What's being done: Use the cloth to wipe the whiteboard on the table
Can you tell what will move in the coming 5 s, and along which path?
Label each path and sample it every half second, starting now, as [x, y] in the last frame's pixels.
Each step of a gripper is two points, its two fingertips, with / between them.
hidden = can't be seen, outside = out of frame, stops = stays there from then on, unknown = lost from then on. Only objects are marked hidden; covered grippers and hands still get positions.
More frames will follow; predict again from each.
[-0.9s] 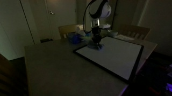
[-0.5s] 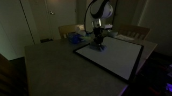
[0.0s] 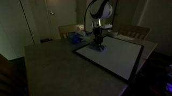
blue-grey cloth: [97, 47] [99, 48] [107, 51] [115, 54] [121, 56] [127, 56] [132, 58] [131, 61] [125, 63] [119, 62] [114, 60]
gripper: [101, 48]/[100, 48] [102, 49]/[102, 50] [111, 53]/[110, 53] [119, 55]/[118, 55] [124, 55]/[124, 56] [131, 55]/[131, 55] [135, 55]/[135, 55] [136, 59]/[136, 60] [129, 63]/[128, 63] [123, 63]/[123, 63] [118, 61]/[118, 62]

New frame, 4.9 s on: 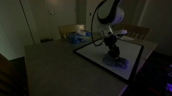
blue-grey cloth: [115, 61] [111, 59] [107, 57] [103, 55] [100, 54] [98, 53] [95, 53] [93, 53] [91, 52] [89, 52] [87, 52]
gripper: [119, 62]/[119, 62] [115, 60]/[114, 60] [111, 58]/[111, 58] [107, 56]/[106, 56] [102, 54]/[102, 54] [101, 53]/[101, 54] [99, 54]/[99, 54] [97, 54]/[97, 54] [95, 53]/[94, 54] [92, 52]/[92, 53] [92, 52]/[90, 54]

